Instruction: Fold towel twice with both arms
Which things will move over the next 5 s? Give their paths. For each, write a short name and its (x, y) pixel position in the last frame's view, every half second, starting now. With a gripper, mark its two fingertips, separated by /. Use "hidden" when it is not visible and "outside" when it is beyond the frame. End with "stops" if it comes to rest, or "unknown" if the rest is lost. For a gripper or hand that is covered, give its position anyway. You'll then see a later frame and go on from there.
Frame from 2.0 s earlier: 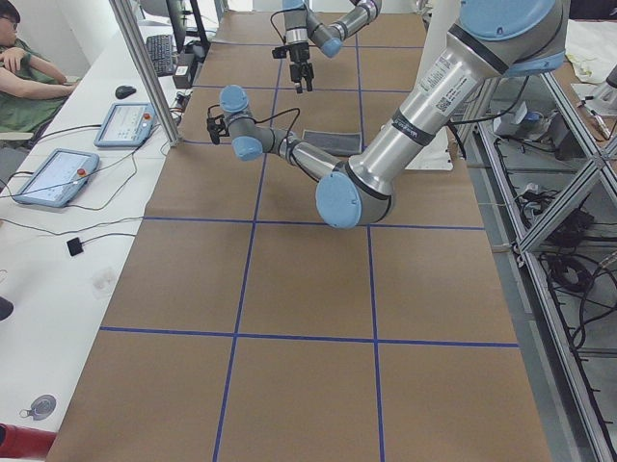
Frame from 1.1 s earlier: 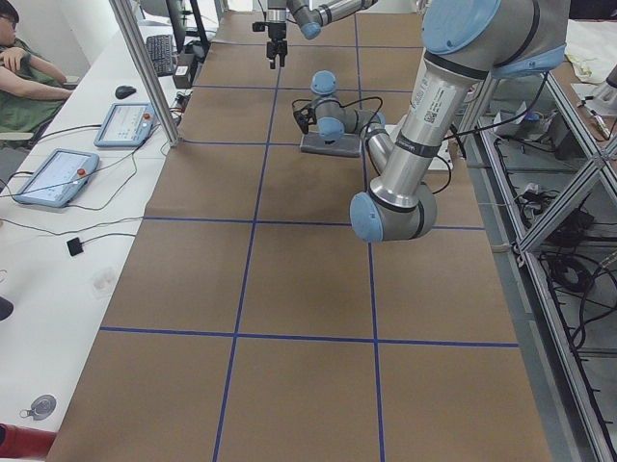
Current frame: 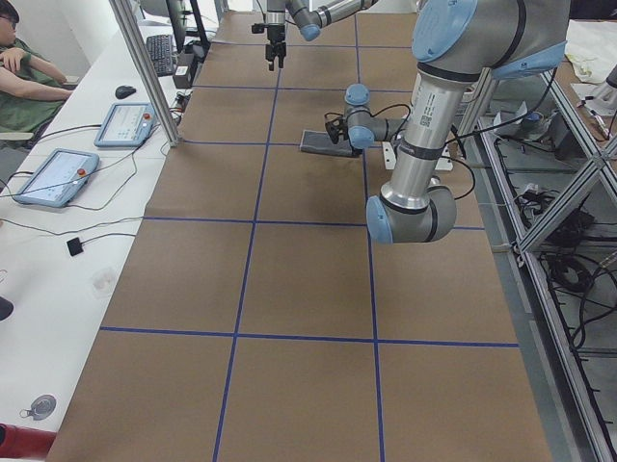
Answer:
grey and pink towel: (331, 143) (331, 143) (331, 143) (331, 143) (331, 143) (331, 143) (331, 142) (329, 141) (325, 141) (315, 142) (310, 144)
robot's left gripper: (354, 155)/(346, 140) (354, 154)/(349, 142) (354, 156)/(349, 144) (354, 155)/(350, 146) (354, 156)/(351, 149) (353, 149)/(353, 149) (354, 142)/(354, 142) (350, 137)/(350, 137) (337, 130)/(337, 130) (315, 134)/(315, 133) (304, 138)/(304, 138)

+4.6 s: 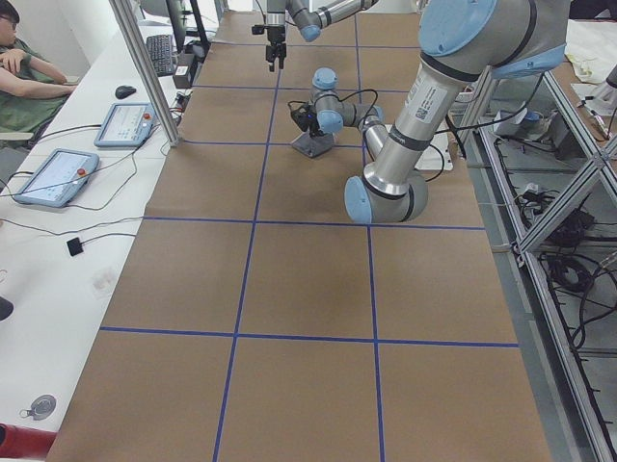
grey and pink towel: (313, 142) (310, 144) (306, 145) (304, 145) (302, 145) (299, 144) (296, 144) stops
robot's left gripper: (312, 135)/(312, 135) (303, 139)/(303, 139) (298, 144)/(298, 144) (295, 142)/(295, 142) (291, 138)/(291, 138) (285, 135)/(285, 135) (281, 134)/(280, 134) (279, 135)/(268, 128) (263, 135)/(245, 123) (249, 152)/(230, 139) (240, 180)/(221, 165)
robot's right gripper: (273, 73)/(282, 70) (272, 73)/(281, 70) (272, 73)/(281, 70) (273, 73)/(281, 70) (273, 73)/(282, 70) (273, 74)/(282, 70) (273, 74)/(282, 71) (273, 74)/(282, 71) (273, 73)/(282, 71) (282, 83)/(291, 80) (291, 105)/(303, 103)

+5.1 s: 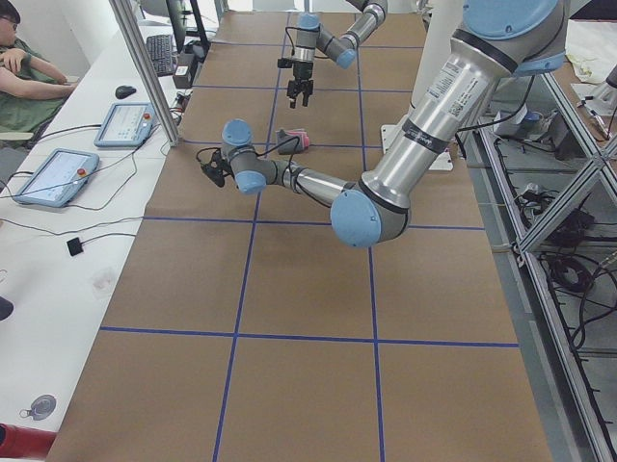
robot's right gripper: (293, 109)/(304, 107) (294, 123)/(305, 121) (297, 131)/(307, 128) (297, 136)/(305, 133) stops

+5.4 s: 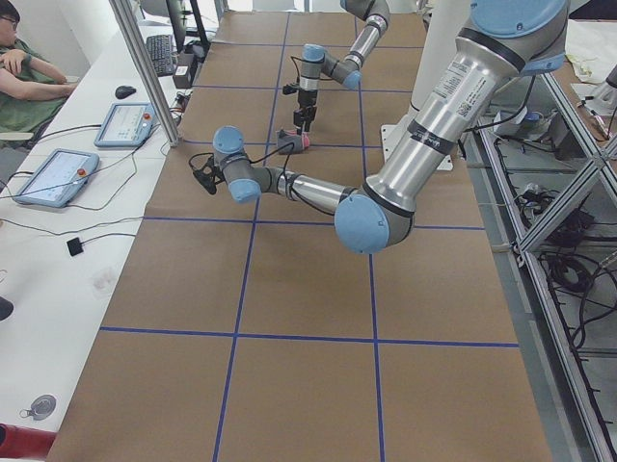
robot's left gripper: (234, 193)/(217, 175) (234, 193)/(217, 176) (233, 193)/(216, 175) (232, 193)/(215, 175) (232, 193)/(215, 175) (232, 192)/(215, 174) (232, 191)/(215, 174) (227, 189)/(211, 170) (209, 209)/(202, 183) (186, 254)/(192, 227) (174, 277)/(186, 247)
robot's right gripper: (299, 136)/(306, 132) (300, 138)/(307, 135) (301, 139)/(306, 136) (303, 138)/(303, 138) (300, 133)/(301, 133) (302, 125)/(302, 125) (298, 117)/(298, 117) (281, 99)/(288, 97) (271, 72)/(278, 69) (270, 42)/(275, 36) (290, 23)/(293, 15)

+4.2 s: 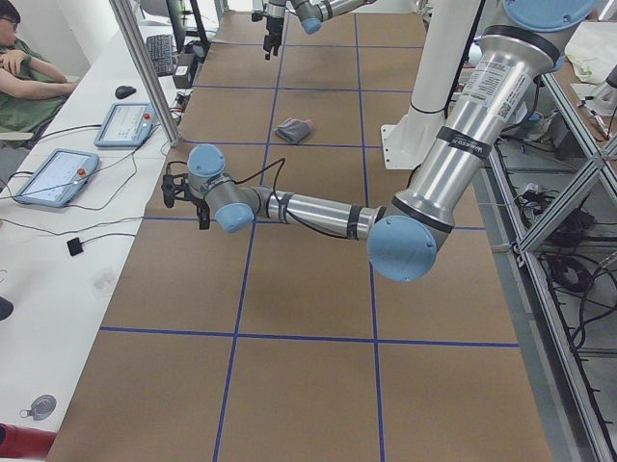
robot's left gripper: (202, 225)/(200, 199) (176, 270)/(185, 241) (178, 288)/(193, 257) (212, 337)/(227, 305) (238, 337)/(250, 304) (268, 314)/(276, 281) stops
robot's right gripper: (268, 60)/(276, 56) (275, 31)/(279, 24) (295, 20)/(298, 12) (301, 9)/(306, 3) (314, 1)/outside outside outside (318, 2)/outside stops

